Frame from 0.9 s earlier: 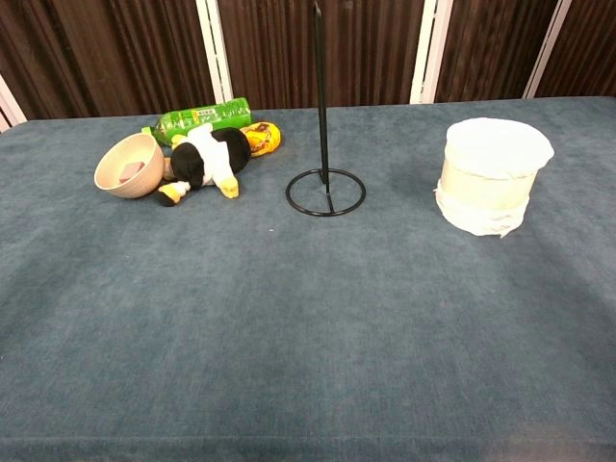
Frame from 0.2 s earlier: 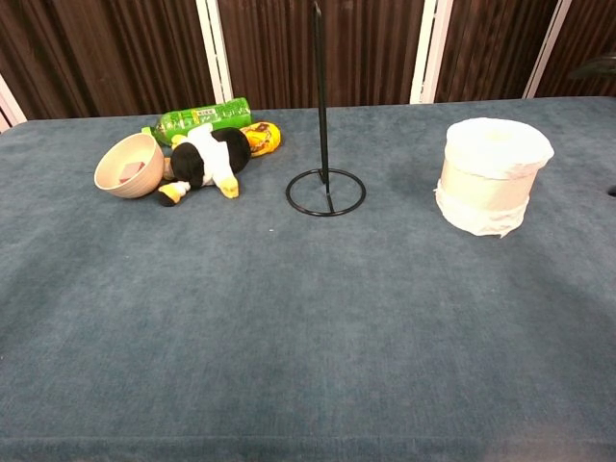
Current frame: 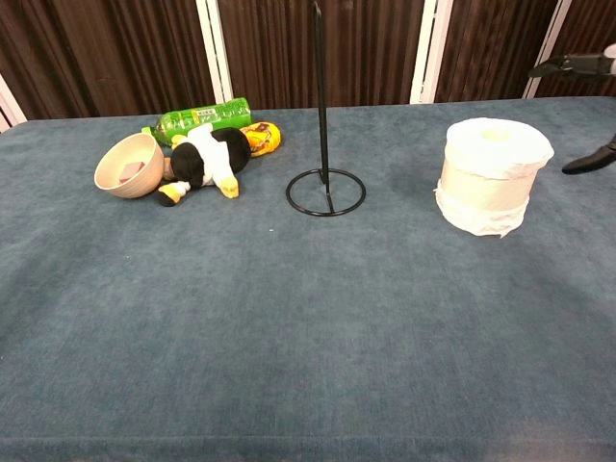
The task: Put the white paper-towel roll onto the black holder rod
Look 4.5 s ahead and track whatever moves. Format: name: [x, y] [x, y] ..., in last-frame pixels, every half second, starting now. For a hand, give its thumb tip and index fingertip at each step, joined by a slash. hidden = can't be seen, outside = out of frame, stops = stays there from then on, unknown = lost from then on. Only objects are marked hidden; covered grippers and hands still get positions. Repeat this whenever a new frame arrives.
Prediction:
white paper-towel roll: [492, 176] [492, 176] [491, 176] [499, 136] hidden [363, 1] [331, 5] [322, 17] [343, 155] [332, 159]
five-fingered robot hand: [564, 170]/[529, 74] [525, 171]/[503, 89] [505, 191]/[482, 116] [510, 145]/[500, 79] outside outside outside outside outside outside

